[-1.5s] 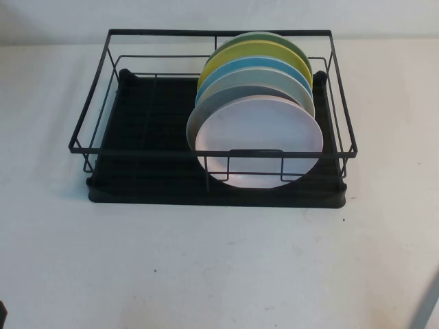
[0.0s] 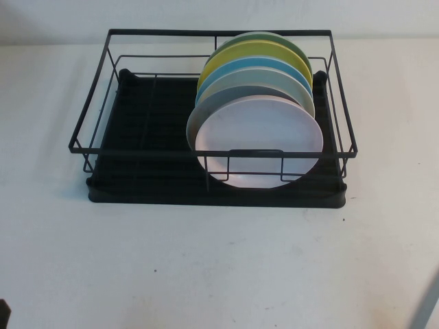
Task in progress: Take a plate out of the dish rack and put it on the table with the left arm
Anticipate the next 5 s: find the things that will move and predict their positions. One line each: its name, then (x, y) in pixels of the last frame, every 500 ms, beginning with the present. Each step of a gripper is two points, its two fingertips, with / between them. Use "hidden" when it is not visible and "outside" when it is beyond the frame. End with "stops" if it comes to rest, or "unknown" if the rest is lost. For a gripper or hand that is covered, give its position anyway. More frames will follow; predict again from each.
pink plate: (259, 142) (259, 142) (259, 142) (259, 142) (259, 142) (260, 145) (258, 142) (247, 116) (234, 85) (191, 116) (228, 171)
robot's left gripper: outside outside outside (80, 104)/(80, 104) (221, 87)/(225, 99) (255, 98)/(261, 131) (257, 86)/(265, 119) (258, 104)/(265, 131) (249, 82)/(250, 88) (174, 61)/(178, 67) (185, 125)/(189, 126)

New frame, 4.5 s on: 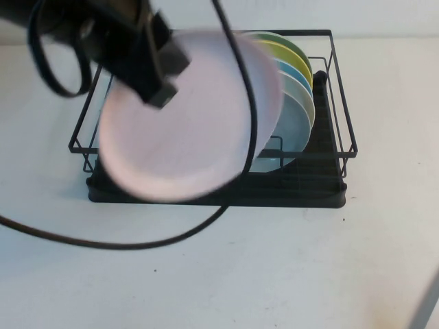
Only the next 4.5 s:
pink plate: (191, 116) (228, 171) (198, 237) (207, 246) (215, 255) stops
robot's left gripper: (174, 61)/(178, 67) (185, 125)/(189, 126) (158, 216)/(162, 215) (166, 221)/(177, 221) (116, 166)/(136, 168) (72, 155)/(72, 155) (35, 151)/(35, 151) outside outside (1, 313)/(2, 314)

